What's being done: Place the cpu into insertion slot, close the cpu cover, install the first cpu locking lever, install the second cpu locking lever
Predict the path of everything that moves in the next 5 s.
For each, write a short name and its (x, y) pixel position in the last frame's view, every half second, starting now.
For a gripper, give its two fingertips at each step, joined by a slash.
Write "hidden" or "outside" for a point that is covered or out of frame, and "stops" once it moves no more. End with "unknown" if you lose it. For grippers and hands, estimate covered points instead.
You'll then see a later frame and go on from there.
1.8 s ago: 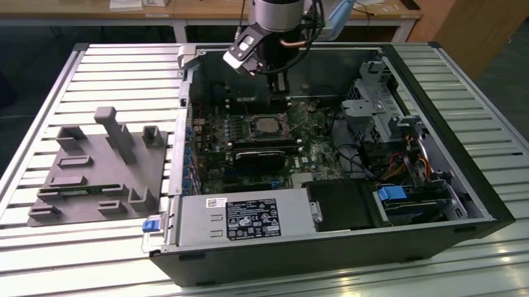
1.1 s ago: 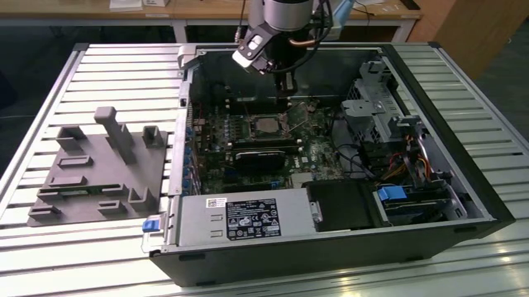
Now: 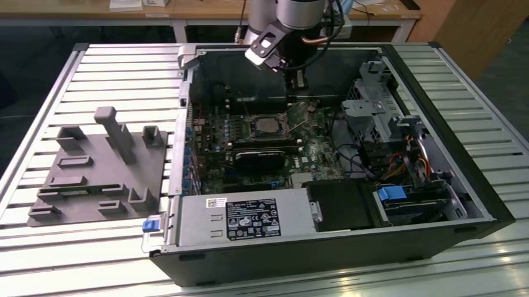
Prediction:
gripper: (290, 106)/(290, 105) (295, 104)/(295, 104) (301, 103)/(301, 103) (307, 103)/(307, 103) (309, 103)/(309, 103) (311, 104)/(311, 104) (314, 107)/(314, 107) (314, 110)/(314, 110) (313, 112)/(313, 112) stops

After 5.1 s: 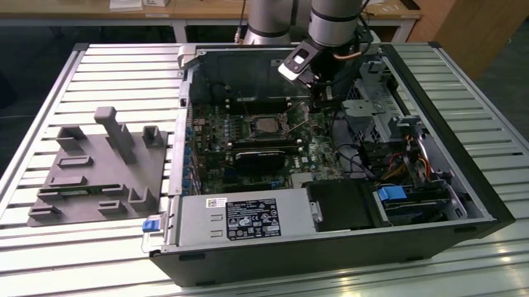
metal CPU socket cover: (297, 116) (295, 115) (293, 115) (292, 114) (288, 113) (281, 114) (267, 125) stops
gripper: (313, 115)/(313, 115) (308, 116)/(308, 116) (305, 116)/(304, 116) (304, 116)/(304, 116) (298, 116)/(298, 116) (290, 117)/(290, 117) (285, 117)/(285, 117) (284, 117)/(284, 117) (282, 118)/(282, 118) (278, 119)/(278, 119) (275, 120)/(275, 119)

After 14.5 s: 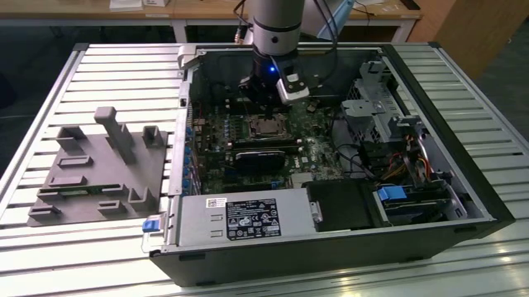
gripper: (269, 119)/(269, 119) (269, 121)/(269, 121) (269, 123)/(268, 123) (265, 124)/(265, 124) (261, 125)/(261, 125) (259, 127)/(259, 127) stops

